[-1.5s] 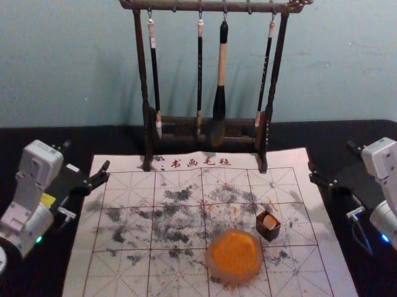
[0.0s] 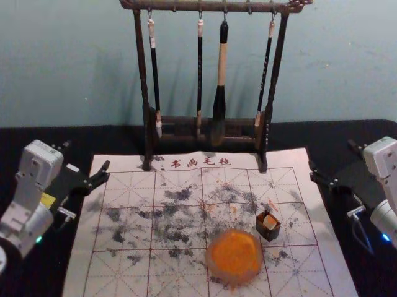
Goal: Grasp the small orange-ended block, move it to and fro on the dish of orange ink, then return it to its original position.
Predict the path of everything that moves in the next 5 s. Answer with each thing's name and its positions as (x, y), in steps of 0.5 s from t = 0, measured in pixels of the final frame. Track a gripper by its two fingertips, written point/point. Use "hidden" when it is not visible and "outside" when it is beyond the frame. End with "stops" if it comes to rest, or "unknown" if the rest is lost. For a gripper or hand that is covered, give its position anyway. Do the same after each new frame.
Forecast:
robot's right gripper: (313, 161)/(348, 142) (313, 161)/(348, 142) (313, 159)/(349, 138) (292, 186)/(324, 159) (269, 223)/(298, 192) (262, 236)/(289, 205) (257, 235)/(284, 205) (255, 233)/(282, 204) (254, 233)/(281, 203) (255, 231)/(280, 205) (262, 224)/(274, 211)

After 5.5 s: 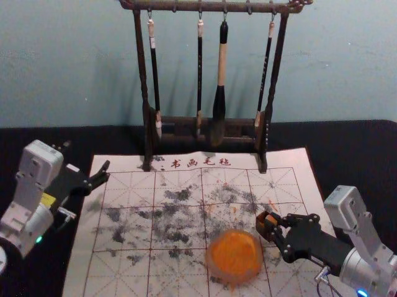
small orange-ended block: (269, 223) (269, 223) (271, 216) (273, 206) (270, 200) (259, 217) (248, 234) (238, 248) (232, 249) (228, 249) (229, 243)
robot's right gripper: (268, 220)/(271, 217) (268, 220)/(271, 217) (272, 212)/(275, 209) (278, 196)/(281, 193) (271, 191)/(274, 187) (244, 221)/(246, 217) (238, 239)/(240, 235) (237, 243)/(239, 239) (230, 245)/(232, 240) (225, 246)/(227, 242) (227, 239)/(229, 235)

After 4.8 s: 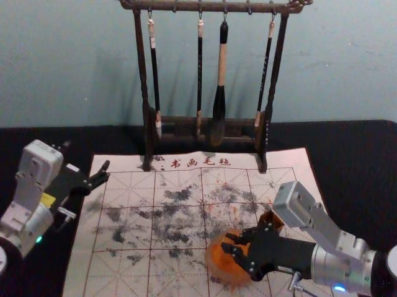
small orange-ended block: (227, 247) (233, 238) (240, 242) (244, 246) (237, 256) (235, 250) (244, 242) (250, 242) (246, 250) (244, 249) (248, 240)
robot's right gripper: (225, 243)/(227, 239) (232, 234)/(234, 230) (246, 233)/(248, 229) (244, 241)/(246, 237) (235, 251)/(237, 247) (234, 246)/(236, 242) (243, 235)/(245, 231) (251, 235)/(253, 231) (245, 250)/(246, 245) (238, 245)/(240, 241) (245, 234)/(247, 231)

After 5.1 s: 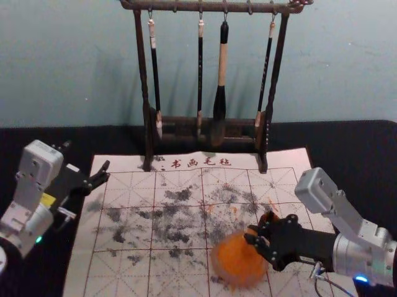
small orange-ended block: (249, 238) (252, 246) (242, 254) (238, 250) (245, 241) (250, 240) (250, 243) (252, 236) (264, 220) (269, 217) (273, 214)
robot's right gripper: (248, 234)/(250, 230) (251, 241)/(253, 237) (240, 250)/(242, 246) (237, 245)/(238, 241) (245, 236)/(247, 232) (251, 234)/(253, 231) (249, 238)/(251, 234) (250, 231)/(252, 227) (266, 209)/(268, 205) (277, 200)/(279, 196) (277, 204)/(279, 200)

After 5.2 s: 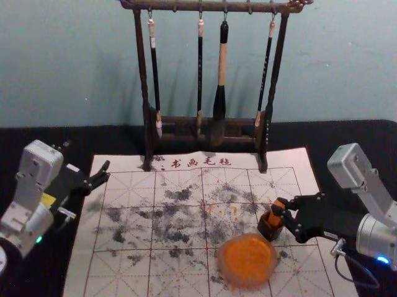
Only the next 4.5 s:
small orange-ended block: (275, 213) (273, 216) (272, 217) (271, 218) (272, 220) stops
robot's right gripper: (275, 206)/(278, 202) (272, 211)/(275, 207) (272, 212)/(274, 209) (270, 213)/(272, 210) (270, 213)/(273, 210) (264, 219)/(275, 203) (259, 226)/(281, 197) (260, 198)/(286, 171) (304, 156)/(343, 140) (315, 183)/(354, 172)

